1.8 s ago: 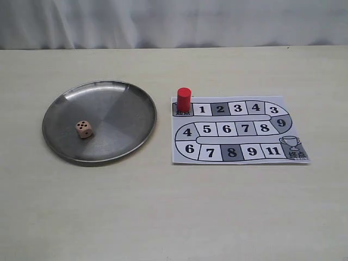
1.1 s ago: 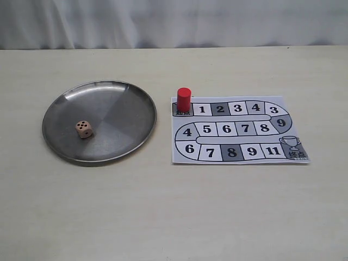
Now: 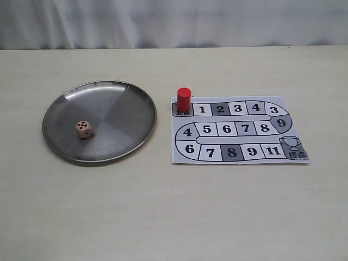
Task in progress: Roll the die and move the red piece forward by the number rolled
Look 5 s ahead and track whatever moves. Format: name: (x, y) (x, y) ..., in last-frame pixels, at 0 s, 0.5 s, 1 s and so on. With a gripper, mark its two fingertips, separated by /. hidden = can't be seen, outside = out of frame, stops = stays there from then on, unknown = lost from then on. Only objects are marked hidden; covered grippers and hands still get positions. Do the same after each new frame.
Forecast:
wooden die: (84, 129) (84, 129) (84, 129) (84, 129) hidden hidden (151, 34) (192, 75) (217, 108) (221, 125) (226, 132)
robot's right gripper: outside outside (202, 112)/(237, 105) (86, 117)/(118, 99) (62, 143)/(87, 123) (66, 130)/(79, 119) (144, 37)/(159, 28) (203, 88)/(217, 85) (208, 106)/(220, 102) (200, 105)/(231, 94) (226, 114)/(229, 113)

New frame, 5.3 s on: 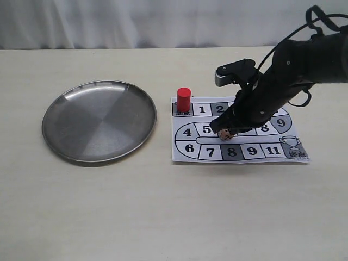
red cylindrical game piece: (184, 100) (184, 100) (184, 100) (184, 100) (184, 100) (191, 76) (205, 83) (204, 95) (211, 90) (221, 101) (225, 93)
robot's right gripper: (231, 130)/(233, 129) (201, 101)/(204, 100) (170, 98)/(199, 85) (174, 99)/(196, 91) (175, 98)/(189, 95) (179, 60)/(194, 55) (196, 92)/(210, 87) (194, 99)/(207, 95) (204, 64)/(220, 60) (212, 103)/(226, 99) (214, 96)/(228, 92)

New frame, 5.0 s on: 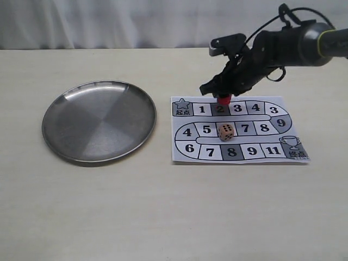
red cylindrical game piece: (225, 93) (235, 76) (239, 102) (244, 101) (262, 88) (260, 101) (268, 103) (281, 92) (279, 105) (282, 111) (285, 116)
robot's right gripper: (214, 96)/(228, 92) (230, 97)/(245, 94) (229, 103)/(243, 100) (232, 97)/(247, 94) (250, 87)/(266, 84) (250, 104)/(265, 102) (257, 96)/(273, 94) (273, 92)/(290, 91) (268, 101)/(283, 101) (272, 98)/(288, 98) (272, 115)/(287, 115)

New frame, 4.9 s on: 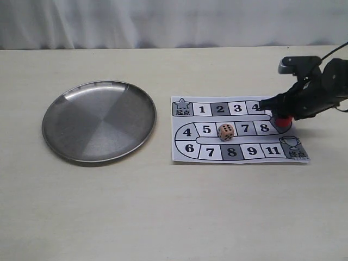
robot's right gripper: (274, 112)/(291, 112) (272, 115)/(288, 115) (273, 119)/(290, 118) (271, 100)/(302, 100) outside outside outside stops

